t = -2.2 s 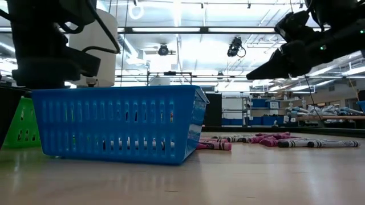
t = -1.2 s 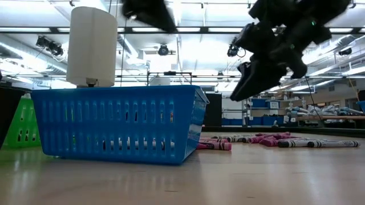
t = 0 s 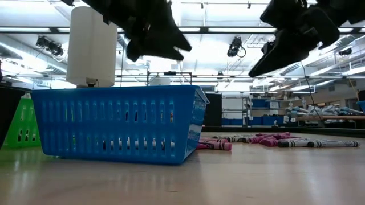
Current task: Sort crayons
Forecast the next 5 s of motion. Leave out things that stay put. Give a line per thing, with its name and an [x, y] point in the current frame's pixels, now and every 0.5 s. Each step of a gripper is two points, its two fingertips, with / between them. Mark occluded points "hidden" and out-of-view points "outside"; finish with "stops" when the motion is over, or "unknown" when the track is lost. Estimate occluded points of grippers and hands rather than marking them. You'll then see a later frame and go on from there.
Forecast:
dark green crayon: [223, 139] [223, 139] [223, 139] [223, 139] [222, 139] [221, 139] [220, 138] [209, 137] hidden [124, 78] [82, 73]
robot's left gripper: [183, 59]/[191, 51] [184, 81]/[194, 76] [190, 89]/[201, 83] [211, 108]/[223, 106] [220, 115]/[231, 114] [220, 132]/[231, 133] [215, 144]/[221, 145] [201, 135]/[201, 135] [175, 86]/[175, 86] [112, 74]/[113, 74] [63, 79]/[63, 79]
robot's right gripper: [254, 74]/[250, 76] [257, 74]/[255, 76] [267, 71]/[263, 72] [266, 72]/[262, 73] [267, 77]/[263, 77] [267, 76]/[263, 77] [268, 77]/[264, 77] [269, 78]/[265, 78] [271, 77]/[267, 78] stops

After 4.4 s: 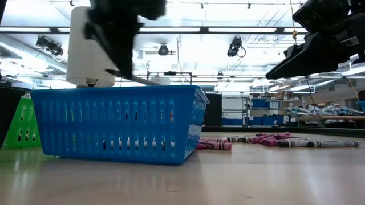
dark green crayon: [135, 79] [82, 73] hidden hidden hidden hidden hidden hidden hidden hidden hidden
pink crayon: [209, 141] [209, 141] [209, 141] [209, 141] [209, 141] [209, 141] [209, 141] [209, 141] [219, 140] [277, 98] [336, 56]
robot's left gripper: [128, 77]/[128, 77] [71, 71]/[71, 71] [50, 96]/[50, 96] [47, 128]/[47, 128] [92, 77]/[97, 76] [124, 39]/[130, 35] [129, 38]/[136, 31] [134, 34]/[141, 27] [137, 47]/[142, 44] [136, 55]/[141, 52] [146, 56]/[152, 56]
robot's right gripper: [271, 77]/[266, 78] [271, 75]/[266, 77] [269, 75]/[265, 76] [269, 73]/[263, 77] [268, 90]/[262, 94] [231, 127]/[228, 125] [218, 136]/[216, 132] [223, 149]/[221, 146] [231, 143]/[230, 143] [246, 117]/[244, 117] outside/[363, 51]

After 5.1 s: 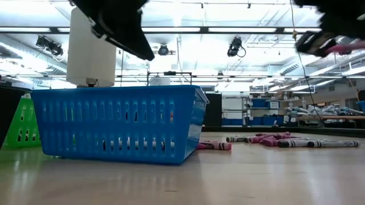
robot's left gripper: [149, 58]/[155, 59] [188, 45]/[191, 42] [197, 51]/[200, 46] [199, 53]/[205, 45] [196, 54]/[201, 44] [184, 68]/[188, 62] [187, 65]/[192, 58] [209, 95]/[217, 91] [230, 110]/[240, 108] [237, 128]/[246, 127] [235, 137]/[245, 137]
robot's right gripper: outside outside outside [355, 63]/[343, 68] [271, 65]/[266, 70] [236, 53]/[234, 56] [233, 51]/[232, 53] [236, 64]/[235, 67] [235, 60]/[234, 63] [235, 61]/[234, 64] [246, 62]/[244, 65]

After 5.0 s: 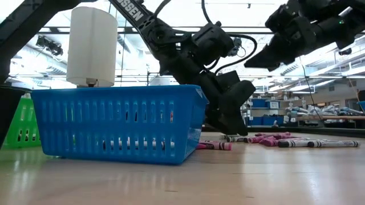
black crayon with gray wrapper: [237, 137] [228, 137] [215, 131] [194, 94] [162, 42] [151, 80] hidden hidden hidden hidden hidden
robot's left gripper: [235, 137]/[245, 137] [229, 144]/[231, 144] [211, 134]/[211, 134] [193, 100]/[194, 100] [143, 33]/[143, 31] [147, 78]/[147, 78] [138, 96]/[137, 96] [143, 109]/[138, 108] [211, 43]/[214, 46] [251, 7]/[257, 2] [258, 16]/[261, 12]
robot's right gripper: [246, 62]/[244, 65] [254, 50]/[251, 53] [259, 40]/[255, 43] [265, 49]/[261, 51] [258, 71]/[254, 74] [247, 74]/[244, 76] [248, 67]/[244, 69] [248, 66]/[245, 68] [254, 92]/[251, 93] [255, 87]/[253, 89] [278, 80]/[274, 82]

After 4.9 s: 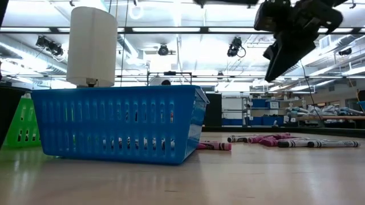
black crayon with gray wrapper: [244, 137] [244, 137] [244, 137] [244, 137] [243, 136] [242, 126] [238, 102] [233, 79] [228, 60] [227, 62] [219, 66]
robot's left gripper: [257, 5]/outside [246, 50]/[248, 45] [242, 49]/[244, 42] [209, 33]/[209, 23] [197, 32]/[197, 20] [190, 50]/[194, 40] [179, 73]/[183, 68] [196, 64]/[200, 58] [209, 55]/[214, 47] [213, 50]/[214, 47] [207, 61]/[208, 60]
robot's right gripper: [271, 79]/[268, 81] [272, 96]/[268, 97] [246, 118]/[243, 117] [244, 131]/[241, 129] [252, 143]/[249, 141] [249, 134]/[248, 134] [243, 95]/[242, 95] [230, 65]/[229, 66] [227, 61]/[226, 62] [227, 61]/[226, 62] [245, 58]/[240, 64]

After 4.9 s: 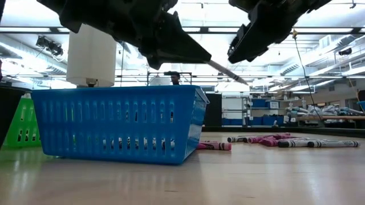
black crayon with gray wrapper: [223, 70] [203, 48] [159, 53] [141, 76] hidden hidden hidden hidden hidden hidden hidden
robot's left gripper: [209, 58]/[210, 57] [201, 38]/[201, 35] [144, 39]/[143, 35] [139, 70]/[139, 68] [137, 88]/[137, 85] [160, 59]/[161, 47] [190, 83]/[193, 78] [224, 114]/[229, 112] [226, 117]/[232, 114] [202, 123]/[207, 121] [197, 121]/[204, 118]
robot's right gripper: [235, 56]/[231, 61] [255, 57]/[248, 61] [250, 61]/[244, 64] [239, 78]/[236, 78] [231, 76]/[228, 77] [230, 77]/[227, 78] [234, 89]/[231, 89] [252, 116]/[247, 115] [261, 133]/[255, 131] [261, 140]/[258, 139] [254, 133]/[253, 133]

